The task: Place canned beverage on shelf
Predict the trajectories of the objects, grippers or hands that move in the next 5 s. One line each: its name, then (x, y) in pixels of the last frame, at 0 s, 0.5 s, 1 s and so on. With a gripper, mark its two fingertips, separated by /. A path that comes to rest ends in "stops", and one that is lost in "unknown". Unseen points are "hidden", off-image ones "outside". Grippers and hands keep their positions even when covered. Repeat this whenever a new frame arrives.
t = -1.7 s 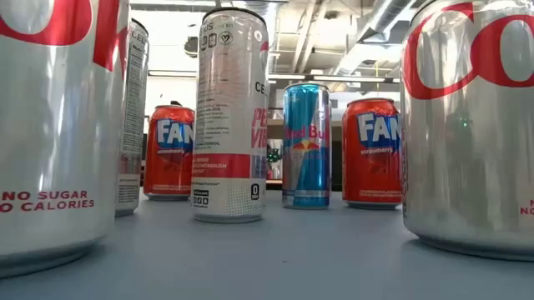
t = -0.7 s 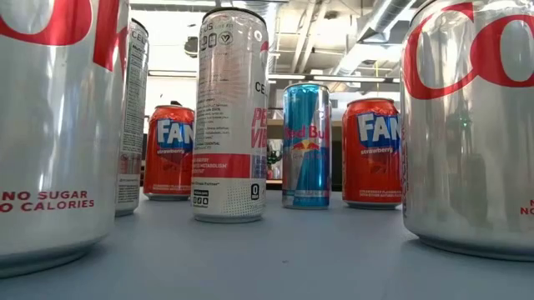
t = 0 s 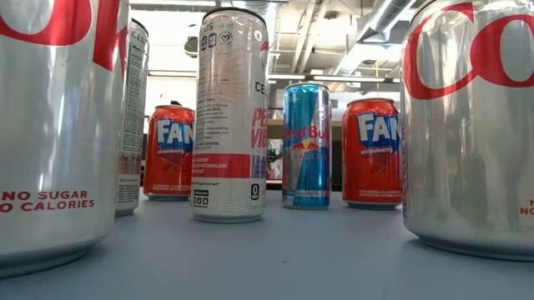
robot's right gripper: (419, 56)/(419, 56) (421, 36)/(421, 40) outside/(418, 10) outside outside outside outside/(526, 47) (523, 39)/(524, 57) (527, 55)/(532, 71) (510, 87)/(518, 97) (521, 79)/(532, 90)

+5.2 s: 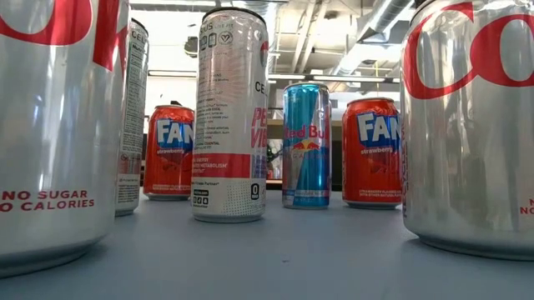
blue Red Bull can: hidden hidden hidden hidden hidden (380, 47) (342, 45) (319, 67) (301, 66) (310, 70) (324, 78)
robot's right gripper: (517, 82)/(530, 95) (532, 108)/outside outside (522, 91)/(522, 103) (468, 61)/(469, 73) (393, 27)/(397, 38) (341, 32)/(345, 38) (318, 61)/(319, 64) (305, 52)/(305, 52) (318, 65)/(318, 68) (328, 69)/(328, 73)

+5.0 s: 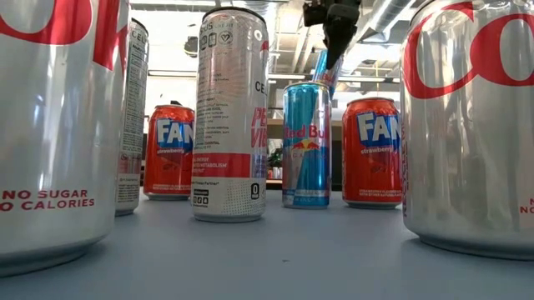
blue Red Bull can: (324, 78) (324, 78) (324, 79) (325, 80) (322, 86) (322, 87) (327, 89) stops
robot's right gripper: (328, 69)/(328, 73) (328, 69)/(328, 73) (329, 70)/(328, 73) (328, 72)/(328, 76) (327, 76)/(326, 79) (327, 76)/(326, 79) (327, 77)/(327, 80) (326, 77)/(326, 80) (327, 77)/(327, 80) (322, 74)/(323, 76) (337, 35)/(342, 41)

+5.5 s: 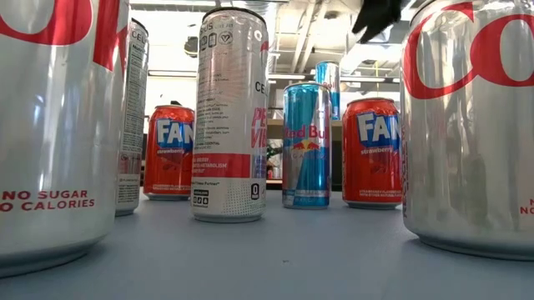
blue Red Bull can: (328, 90) (328, 90) (328, 90) (328, 90) (328, 90) (328, 90) (328, 90) (328, 90) (327, 90) (317, 78) hidden
robot's right gripper: (353, 36)/(360, 45) (352, 50)/(361, 61) (339, 70)/(349, 76) (340, 71)/(354, 77) (334, 86)/(348, 90) (326, 85)/(341, 90) (315, 83)/(331, 89) (311, 94)/(324, 98) (311, 92)/(321, 95) (298, 79)/(307, 84) (242, 66)/(250, 72)

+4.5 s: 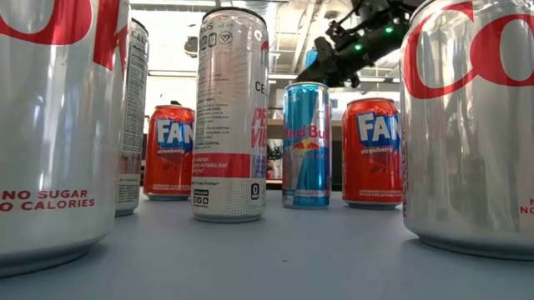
robot's right gripper: (298, 79)/(307, 84) (242, 66)/(250, 72) (209, 69)/(215, 75) (208, 73)/(212, 80) (208, 75)/(212, 82) (208, 81)/(212, 87) (208, 82)/(214, 89) (217, 83)/(223, 89) (214, 85)/(221, 91) (217, 80)/(225, 86) (216, 80)/(225, 87)

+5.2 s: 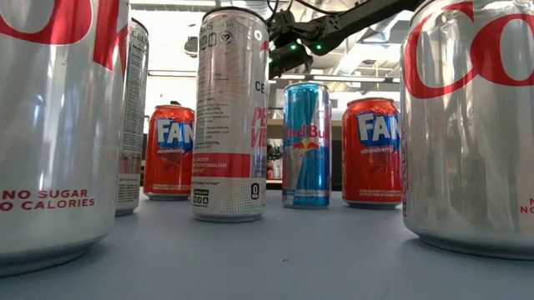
robot's left gripper: outside outside outside outside (115, 1)/outside outside outside (216, 43)/(216, 43) (233, 79)/(233, 79) (233, 91)/(233, 91) (231, 93)/(231, 93)
robot's right gripper: (218, 84)/(228, 91) (229, 83)/(238, 91) (249, 82)/(254, 89) (234, 86)/(234, 87) (233, 86)/(233, 86) outside outside outside outside stops

